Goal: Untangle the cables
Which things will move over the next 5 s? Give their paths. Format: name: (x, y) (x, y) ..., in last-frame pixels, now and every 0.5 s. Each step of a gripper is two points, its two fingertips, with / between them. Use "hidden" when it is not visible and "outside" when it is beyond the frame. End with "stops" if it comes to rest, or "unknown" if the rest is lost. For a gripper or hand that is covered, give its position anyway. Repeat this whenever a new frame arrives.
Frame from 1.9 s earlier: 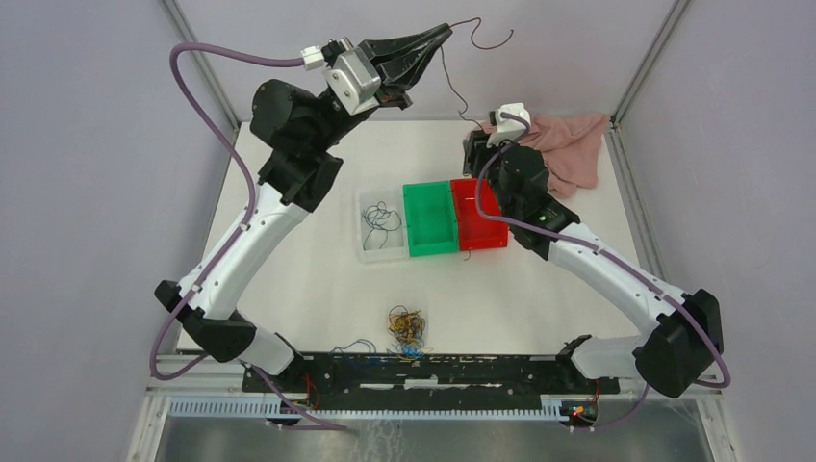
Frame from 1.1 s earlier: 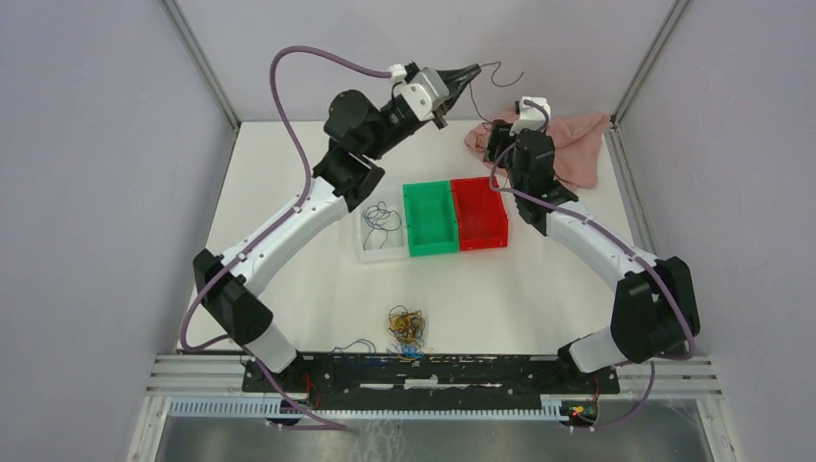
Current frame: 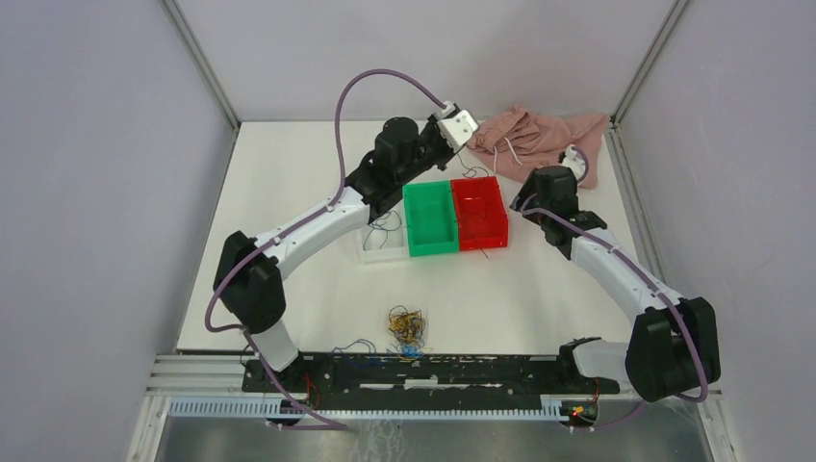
thin brown cable: (476, 194) (478, 219) stops
tangled yellow and dark cable bundle: (407, 328) (407, 328) (407, 328) (407, 328) (407, 328) (407, 328) (405, 324) (403, 310) (404, 295) stops
dark blue cable: (372, 348) (372, 348) (372, 348) (372, 348) (372, 348) (372, 348) (371, 349) (374, 343) (378, 332) stops
bright blue cable: (408, 350) (408, 350) (408, 350) (408, 350) (408, 350) (408, 350) (407, 344) (406, 327) (404, 311) stops
robot's left gripper: (466, 130)/(466, 130) (474, 183)/(474, 183) (481, 194)/(482, 196) (472, 180)/(485, 209) (412, 161)/(426, 191) (351, 197)/(370, 220) (339, 204)/(361, 221) (331, 200)/(353, 216) (327, 197)/(349, 214) (331, 189)/(355, 206) (341, 201)/(364, 219)
robot's right gripper: (518, 198)/(538, 208) (524, 197)/(541, 207) (523, 196)/(538, 206) (519, 197)/(532, 204) (454, 224)/(471, 223) (407, 301)/(416, 285) (404, 327)/(412, 313) (397, 295)/(400, 292) (401, 284)/(413, 274) (406, 258)/(425, 247) (426, 242)/(446, 235)

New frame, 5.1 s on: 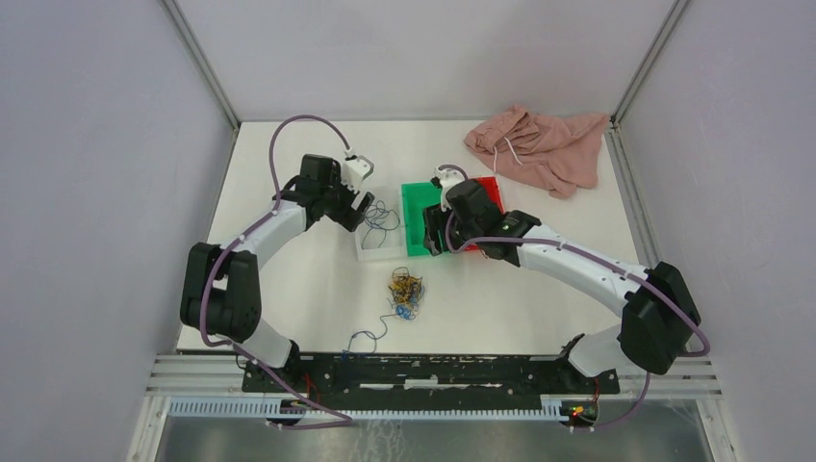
tangled yellow and dark cable bundle: (405, 291) (405, 291) (405, 293) (405, 294) (408, 287) (396, 283) (393, 283) (387, 283) (363, 274) (362, 263) (389, 269)
dark blue cable: (376, 329) (376, 329) (376, 329) (374, 329) (364, 293) (360, 269) (363, 269) (362, 268) (348, 261) (334, 256) (343, 255)
bright blue cable: (404, 308) (404, 308) (404, 308) (404, 308) (399, 295) (386, 287) (386, 287) (380, 288) (359, 274) (359, 257) (379, 264)
robot's left gripper: (339, 199)/(362, 218) (338, 191)/(361, 212) (306, 159)/(334, 174) (306, 159)/(334, 174) (311, 152)/(337, 173) (345, 228)/(355, 261) (359, 254)/(365, 288) (358, 247)/(363, 267) (361, 244)/(361, 244) (363, 222)/(363, 222) (366, 219)/(366, 219)
robot's right gripper: (426, 242)/(446, 234) (396, 301)/(405, 279) (379, 327)/(374, 304) (381, 315)/(380, 312) (379, 265)/(379, 265) (376, 264)/(376, 264) (369, 256)/(369, 256) (366, 255)/(366, 255) (364, 257)/(365, 256) (354, 259)/(359, 252) (379, 250)/(386, 238)

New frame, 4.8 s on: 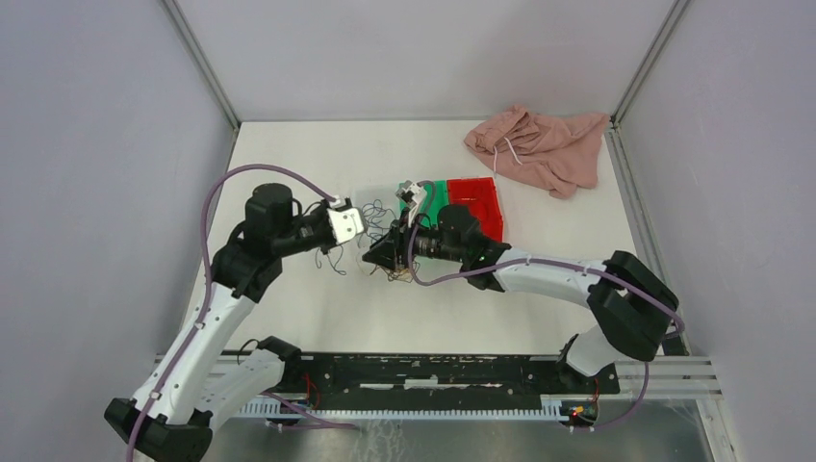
tangled yellow and dark cable bundle: (396, 264) (381, 275) (382, 257) (374, 252) (393, 290) (391, 291) stops
dark blue cable: (342, 255) (344, 254) (347, 251) (346, 247) (349, 225) (360, 214) (370, 203) (381, 192) (375, 201) (368, 211) (366, 218)
bright blue cable: (386, 259) (370, 269) (376, 252) (371, 244) (389, 280) (387, 282) stops
robot's left gripper: (365, 219)/(365, 219) (367, 220)/(367, 220) (370, 216)/(370, 216) (373, 213)/(373, 213) (373, 183)/(373, 183) (372, 143)/(372, 143) (368, 164)/(368, 164) (381, 158)/(381, 158) (377, 166)/(377, 166) (372, 180)/(372, 180) (371, 184)/(371, 184)
robot's right gripper: (363, 256)/(370, 247) (378, 252)/(387, 235) (358, 239)/(366, 222) (351, 228)/(357, 220) (376, 262)/(381, 257) (386, 268)/(393, 262) (415, 237)/(424, 232) (436, 227)/(445, 224) (441, 223)/(449, 220) (437, 222)/(444, 220) (422, 206)/(427, 205)

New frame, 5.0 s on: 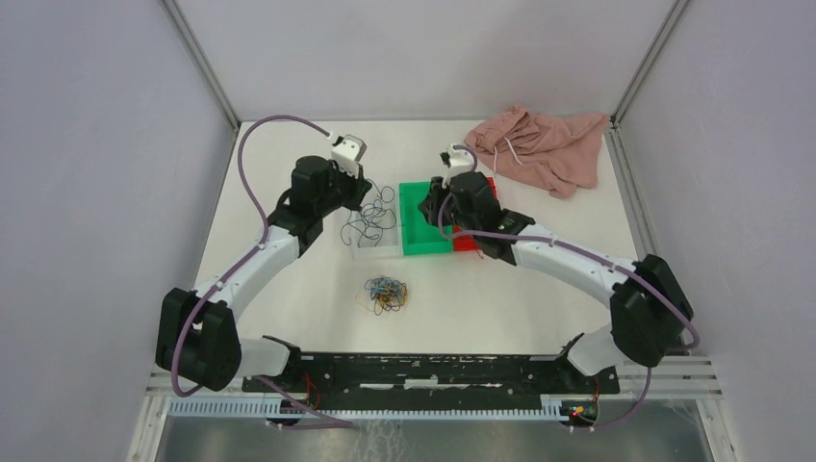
robot's left gripper: (371, 184)/(371, 184) (371, 191)/(371, 191) (382, 180)/(382, 180) (391, 168)/(391, 168) (364, 185)/(383, 196) (352, 196)/(370, 211) (341, 194)/(361, 211) (325, 188)/(351, 207) (333, 214)/(352, 239) (335, 215)/(352, 242) (339, 236)/(349, 267)
robot's right gripper: (421, 204)/(426, 203) (382, 189)/(383, 189) (378, 191)/(378, 191) (379, 186)/(379, 186) (385, 199)/(385, 199) (393, 199)/(393, 199) (398, 191)/(403, 190) (386, 209)/(393, 207) (396, 236)/(408, 227) (390, 285)/(397, 274) (388, 273)/(388, 273)

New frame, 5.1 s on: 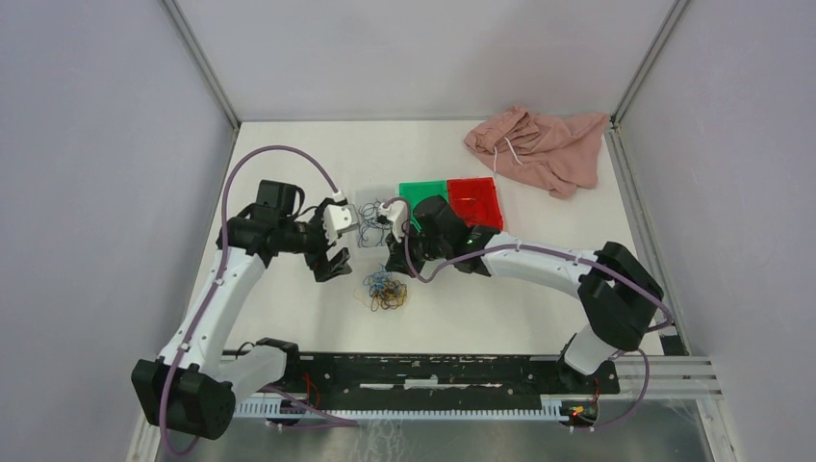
bright blue cable: (379, 281) (376, 281) (371, 272) (372, 266) (374, 255) (374, 218) (372, 167) (373, 159) (379, 195) (379, 213) (377, 219)
robot's left gripper: (342, 238)/(352, 269) (362, 237)/(368, 268) (374, 248)/(376, 264) (377, 247)/(377, 247) (379, 235)/(379, 235) (380, 195)/(380, 195) (370, 129)/(370, 129) (369, 121)/(369, 121) (379, 165)/(379, 165) (380, 177)/(380, 177) (373, 193)/(374, 196)
robot's right gripper: (387, 267)/(387, 267) (381, 258)/(381, 258) (373, 256)/(373, 256) (386, 248)/(395, 235) (372, 266)/(381, 245) (360, 258)/(364, 252) (370, 278)/(376, 272) (378, 280)/(387, 272) (403, 246)/(418, 236) (420, 241)/(435, 234) (426, 236)/(441, 230)

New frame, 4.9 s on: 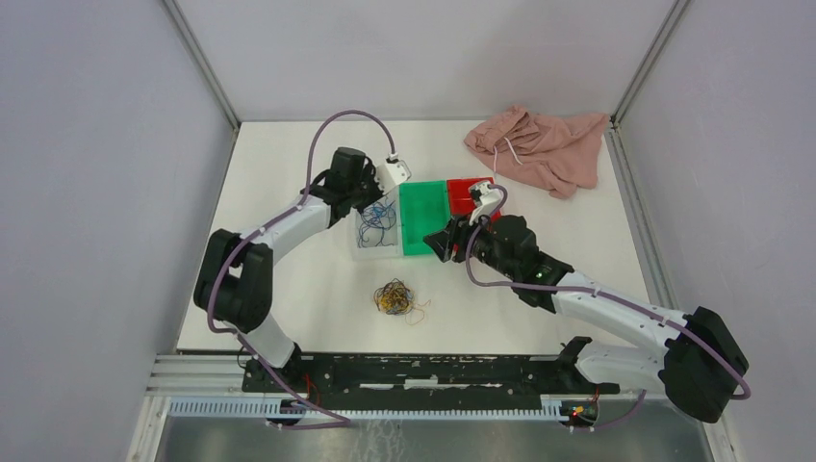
tangled yellow and dark cable bundle: (395, 300) (395, 300) (395, 300) (395, 300) (395, 300) (395, 300) (396, 299) (408, 282) (418, 262) stops
robot's left gripper: (373, 192)/(373, 192) (367, 195)/(375, 217) (362, 171)/(371, 199) (370, 200)/(380, 231) (372, 247)/(375, 279) (380, 271)/(380, 302) (399, 286)/(396, 304) (399, 284)/(399, 284) (410, 253)/(410, 253) (412, 251)/(412, 251) (410, 265)/(410, 265)
robot's right gripper: (425, 236)/(440, 231) (428, 236)/(442, 231) (428, 240)/(443, 234) (408, 270)/(420, 263) (403, 286)/(404, 285) (398, 264)/(398, 264) (427, 273)/(436, 270) (441, 260)/(448, 259) (430, 260)/(441, 256) (422, 252)/(427, 248) (424, 252)/(427, 247)

